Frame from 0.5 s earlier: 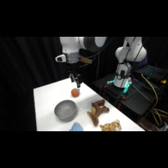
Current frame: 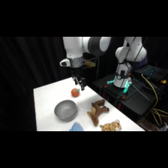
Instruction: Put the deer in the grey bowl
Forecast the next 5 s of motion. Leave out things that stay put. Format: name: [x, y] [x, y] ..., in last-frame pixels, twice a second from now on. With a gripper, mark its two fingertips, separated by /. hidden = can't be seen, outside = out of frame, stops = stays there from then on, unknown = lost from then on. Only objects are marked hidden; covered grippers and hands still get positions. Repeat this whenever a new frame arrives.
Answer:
brown plush deer: [97, 112] [97, 112] [97, 112] [97, 112] [97, 111] [95, 106] [84, 96] [71, 92] [63, 102] [63, 105] [59, 113]
gripper: [76, 84]/[82, 90] [87, 91]/[94, 97] [91, 101]/[100, 108] [92, 109]/[100, 116] [94, 115]/[96, 117] [94, 109]/[96, 110] [87, 96]/[88, 97] [69, 95]/[70, 96] [60, 105]/[61, 106] [60, 108]/[61, 109] [56, 102]/[61, 109]

